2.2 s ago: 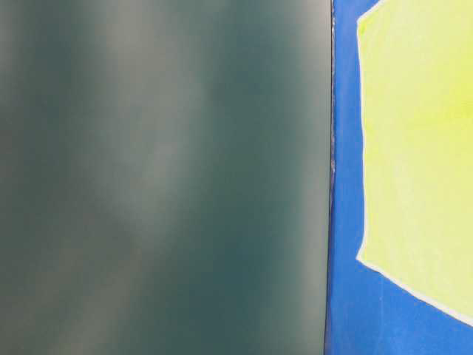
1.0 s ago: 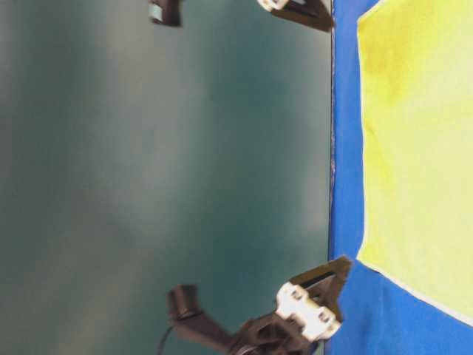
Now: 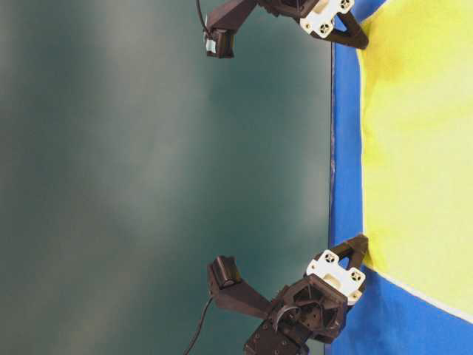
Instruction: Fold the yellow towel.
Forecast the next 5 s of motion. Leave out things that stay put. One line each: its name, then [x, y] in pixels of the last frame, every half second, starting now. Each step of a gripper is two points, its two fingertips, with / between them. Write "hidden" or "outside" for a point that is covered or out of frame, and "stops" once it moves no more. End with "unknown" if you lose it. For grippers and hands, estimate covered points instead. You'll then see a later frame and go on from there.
yellow towel: [419, 148] [411, 147] [412, 147] [429, 149] [441, 152] [442, 155] [442, 155] [443, 155] [444, 155] [430, 156] [397, 160]
left gripper: [363, 235]/[367, 240] [346, 238]/[350, 242] [347, 245]/[352, 250] [413, 267]/[420, 273] [469, 288]/[472, 294] [441, 285]/[455, 296] [402, 271]/[431, 288] [413, 271]/[433, 285] [425, 271]/[436, 281] [397, 271]/[402, 279] [319, 269]/[324, 275]
right gripper: [364, 49]/[368, 43] [346, 42]/[350, 36] [347, 24]/[351, 19] outside outside outside outside outside outside outside outside

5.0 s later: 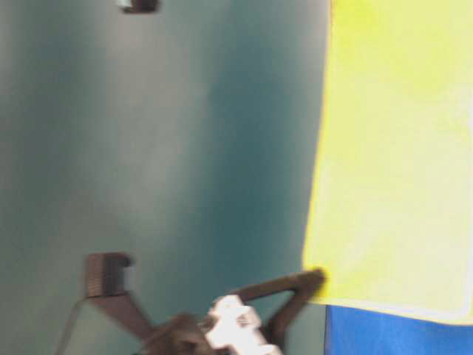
yellow towel: [398, 160] [379, 131] [360, 101] [341, 71] [320, 31] [379, 28] [403, 59] [412, 96] [416, 126] [417, 146] [420, 165]
left gripper: [319, 271]/[324, 277] [298, 183]/[306, 191] [277, 96]/[287, 105] [256, 9]/[269, 19] outside [377, 0]/[393, 0] [403, 50]/[420, 57] [437, 112]/[453, 127] [443, 167]/[472, 180] [357, 241]/[389, 248] [238, 334]/[248, 343]
right gripper: outside outside outside [248, 144]/[251, 139] outside [259, 86]/[263, 81] [271, 109]/[275, 104] [286, 139]/[291, 134] [293, 156]/[298, 151] [260, 107]/[265, 102] [210, 27]/[215, 22]

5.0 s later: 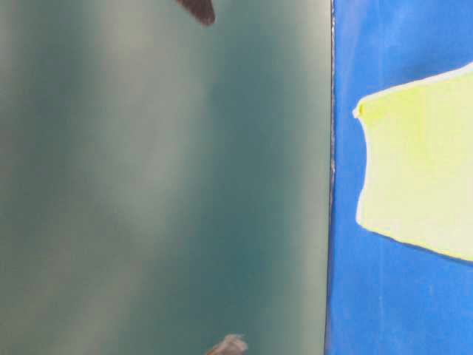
yellow towel: [420, 165] [420, 165] [420, 165] [420, 165] [421, 165] [421, 164] [420, 163] [409, 156] [395, 150] [415, 146] [441, 137]
left gripper: [235, 337]/[245, 345] outside [229, 343]/[237, 344] [286, 292]/[294, 295] [343, 242]/[350, 246] [376, 213]/[382, 218] [372, 219]/[377, 223] [346, 212]/[351, 216] [318, 208]/[324, 213] [378, 225]/[385, 233] [452, 232]/[460, 242]
right gripper: [208, 25]/[214, 21] outside [238, 4]/[242, 2] [291, 50]/[295, 45] [343, 96]/[347, 89] [374, 124]/[379, 116] [372, 123]/[375, 117] [348, 113]/[352, 107] [312, 106]/[317, 100] [355, 79]/[361, 72] [418, 49]/[426, 40]

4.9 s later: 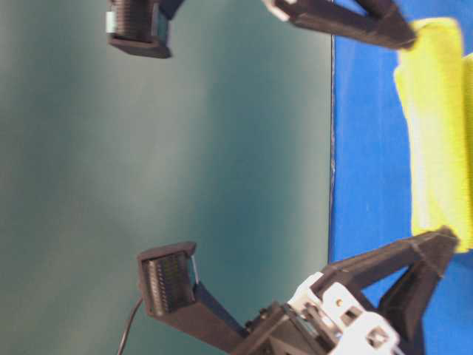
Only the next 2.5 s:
yellow towel: [441, 135] [442, 145] stops
left gripper: [447, 229]/[457, 239] [469, 243]/[470, 252] [465, 239]/[472, 250] [382, 283]/[405, 310] outside outside
right gripper: [408, 48]/[415, 38] [453, 53]/[461, 43] [450, 62]/[472, 51] [352, 24]/[364, 16] outside outside

